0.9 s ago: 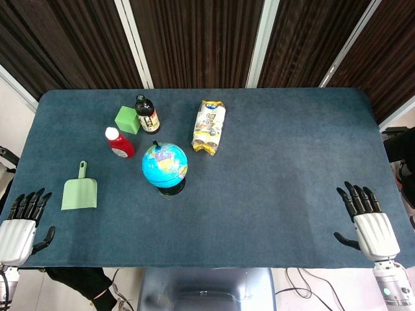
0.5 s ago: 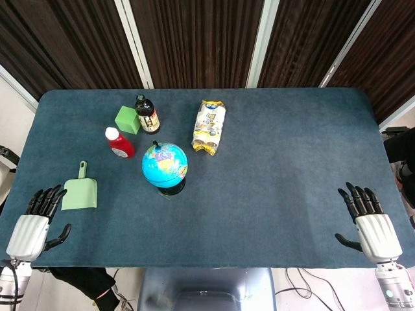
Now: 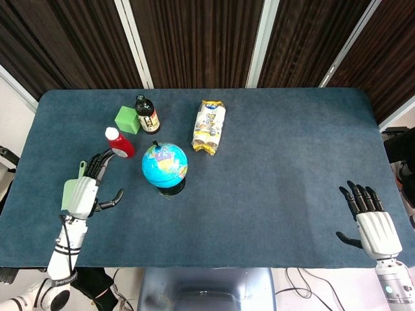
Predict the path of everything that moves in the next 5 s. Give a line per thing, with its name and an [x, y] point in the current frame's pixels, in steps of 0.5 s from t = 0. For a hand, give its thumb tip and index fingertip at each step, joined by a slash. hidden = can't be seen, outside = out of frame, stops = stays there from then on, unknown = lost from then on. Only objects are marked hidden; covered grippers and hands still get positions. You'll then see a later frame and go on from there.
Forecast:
left robot hand: [123, 190]/[114, 153] [146, 180]/[138, 143] [157, 177]/[152, 141] [154, 177]/[147, 140] [147, 176]/[138, 141] [140, 176]/[132, 141] [146, 175]/[140, 136] [162, 171]/[157, 131] [160, 165]/[152, 130] [152, 161]/[145, 128] [146, 163]/[139, 129]
right robot hand: [337, 233]/[340, 188] [338, 231]/[342, 186] [340, 231]/[344, 185] [341, 231]/[345, 186] [341, 231]/[346, 186] [341, 232]/[346, 187] [341, 233]/[346, 187] [343, 233]/[348, 186] stops

